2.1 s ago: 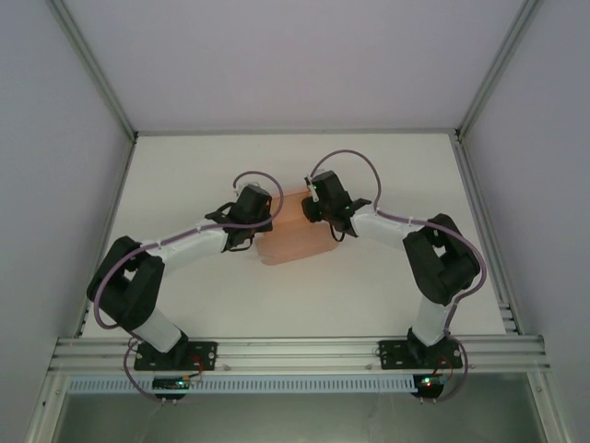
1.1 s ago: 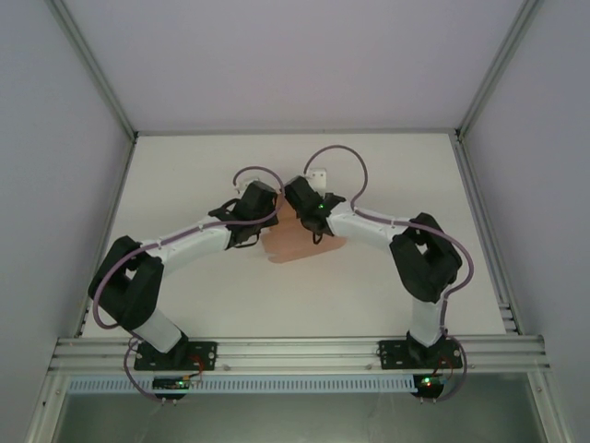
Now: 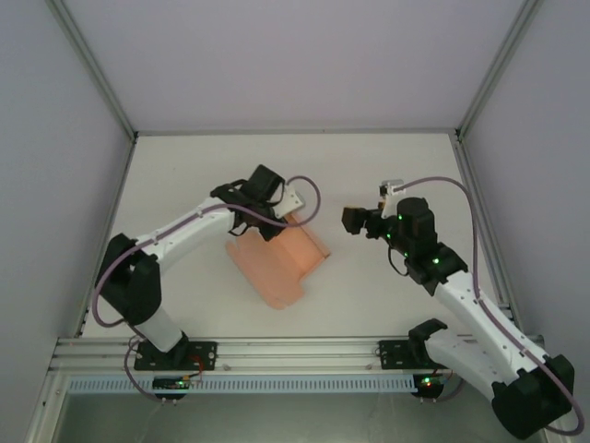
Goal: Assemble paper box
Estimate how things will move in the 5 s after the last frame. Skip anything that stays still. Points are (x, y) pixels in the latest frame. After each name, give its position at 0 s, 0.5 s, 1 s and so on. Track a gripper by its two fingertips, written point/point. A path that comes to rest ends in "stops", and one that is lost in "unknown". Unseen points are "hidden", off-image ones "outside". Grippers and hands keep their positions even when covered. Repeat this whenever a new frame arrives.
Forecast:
pink cardboard box: (278, 258) (277, 258) (285, 253) (283, 265) (296, 259) (313, 254) (318, 256) (322, 258) (319, 261) (315, 265) (309, 266)
robot's left gripper: (281, 221)/(282, 223) (279, 237)/(280, 238) (283, 227)/(285, 237) (293, 209)/(300, 241) (304, 206)/(309, 238) (269, 191)/(287, 218) (252, 212)/(281, 217) (279, 232)/(304, 230) (283, 251)/(300, 249) (276, 256)/(292, 257) (275, 255)/(290, 258)
robot's right gripper: (347, 205)/(378, 201) (362, 215)/(393, 217) (366, 220)/(396, 224) (366, 220)/(396, 224) (364, 221)/(393, 224) (355, 210)/(385, 212) (341, 228)/(373, 229) (344, 237)/(376, 237) (344, 238)/(375, 238) (330, 243)/(356, 240) (330, 253)/(341, 253)

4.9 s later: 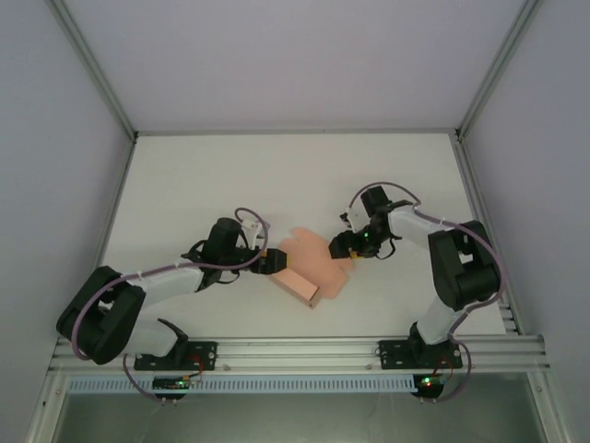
pink cardboard box: (312, 267) (301, 263) (300, 240) (298, 226) (298, 230) (298, 230) (298, 228) (301, 218) (302, 208) (303, 197) (301, 195)
robot's left gripper: (275, 255)/(290, 258) (271, 248)/(291, 253) (231, 219)/(261, 222) (231, 213)/(261, 221) (244, 193)/(268, 211) (263, 184)/(273, 205) (269, 199)/(271, 205) (276, 194)/(277, 194) (285, 186)/(285, 186) (285, 180)/(285, 180) (286, 193)/(287, 193)
robot's right gripper: (330, 254)/(345, 253) (332, 244)/(332, 244) (327, 212)/(327, 211) (318, 209)/(319, 205) (324, 221)/(334, 197) (327, 219)/(337, 207) (329, 212)/(331, 210) (332, 204)/(332, 204) (330, 187)/(331, 187) (324, 184)/(324, 184) (326, 195)/(326, 195)

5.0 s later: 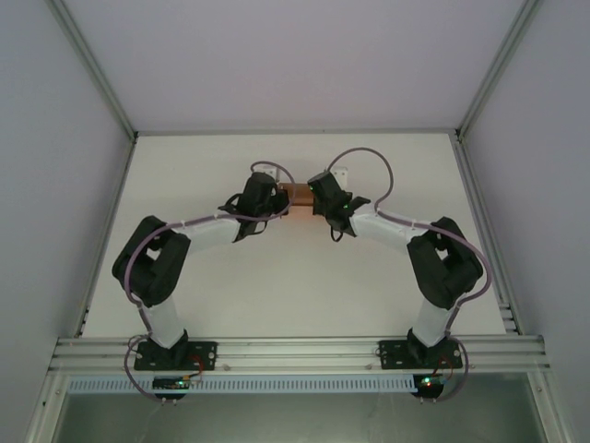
pink cardboard box: (301, 195) (297, 212) (293, 222) (292, 228) (297, 231) (296, 232) (295, 232) (308, 223) (329, 209) (340, 201) (336, 204)
robot's left gripper: (286, 193)/(287, 193) (272, 206)/(296, 208) (245, 200)/(272, 191) (266, 222)/(281, 213) (271, 226)/(280, 220) (273, 223)/(276, 221) (270, 224)/(273, 221) (267, 224)/(274, 219) (284, 189)/(307, 211) (303, 199)/(318, 232) (309, 199)/(319, 219)
robot's right gripper: (326, 195)/(326, 195) (320, 205)/(320, 205) (315, 209)/(316, 209) (312, 220)/(315, 219) (315, 240)/(336, 234) (323, 242)/(352, 238) (307, 219)/(324, 225) (303, 215)/(309, 220) (333, 193)/(341, 201) (354, 190)/(361, 202) (350, 190)/(356, 203)

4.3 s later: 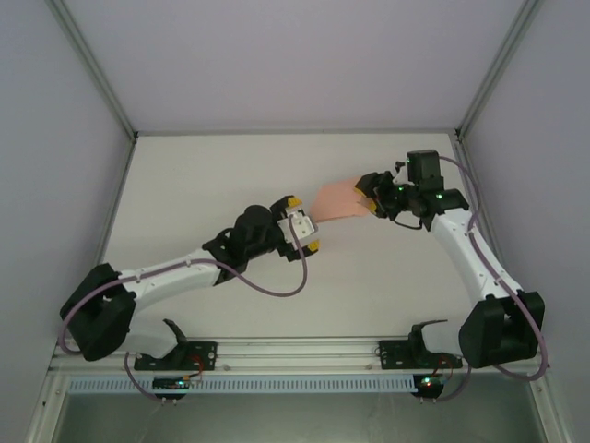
pink cardboard box: (341, 200) (337, 203) (333, 206) (325, 213) (309, 235) (304, 242) stops
robot's left gripper: (301, 203)/(317, 236) (307, 198)/(320, 226) (311, 203)/(317, 216) (298, 208)/(303, 222) (284, 236)/(285, 249) stops
robot's right gripper: (354, 185)/(361, 197) (352, 189)/(358, 202) (347, 188)/(354, 205) (353, 175)/(373, 193) (340, 200)/(368, 189) (333, 211)/(356, 197) (329, 225)/(339, 218) (330, 224)/(330, 224) stops

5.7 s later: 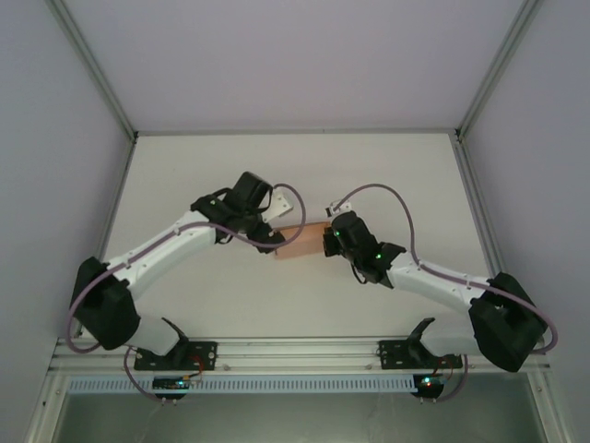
robot's left gripper: (258, 207)/(278, 235) (258, 223)/(269, 231) (265, 227)/(270, 231) (268, 227)/(268, 228) (269, 224)/(269, 224) (269, 223)/(269, 223) (269, 224)/(269, 224) (270, 228)/(270, 228) (272, 227)/(273, 227) (272, 227)/(275, 227) (255, 221)/(284, 225)
robot's right gripper: (327, 226)/(327, 226) (323, 226)/(323, 226) (323, 226)/(323, 226) (322, 229)/(322, 229) (321, 230)/(321, 230) (320, 230)/(320, 230) (320, 230)/(320, 230) (318, 231)/(324, 230) (317, 215)/(337, 213) (318, 220)/(329, 220) (317, 220)/(326, 221)

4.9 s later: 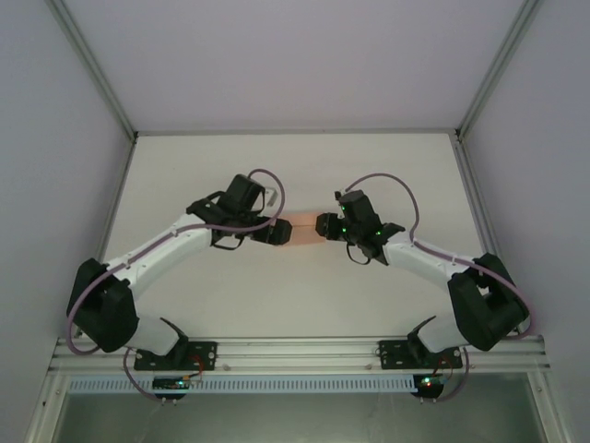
robot's left gripper: (258, 224)/(286, 230) (264, 228)/(279, 225) (274, 224)/(274, 224) (266, 225)/(278, 221) (258, 211)/(286, 210) (213, 201)/(246, 200) (194, 218)/(228, 213) (193, 219)/(226, 213) (190, 224)/(224, 218) (181, 215)/(216, 209) (159, 230)/(193, 224)
robot's right gripper: (317, 220)/(326, 221) (318, 220)/(325, 221) (325, 220)/(325, 220) (324, 217)/(326, 218) (315, 204)/(332, 204) (299, 209)/(312, 177) (297, 233)/(295, 204) (298, 231)/(297, 212) (305, 249)/(303, 218) (315, 229)/(331, 197) (382, 217)/(414, 211)

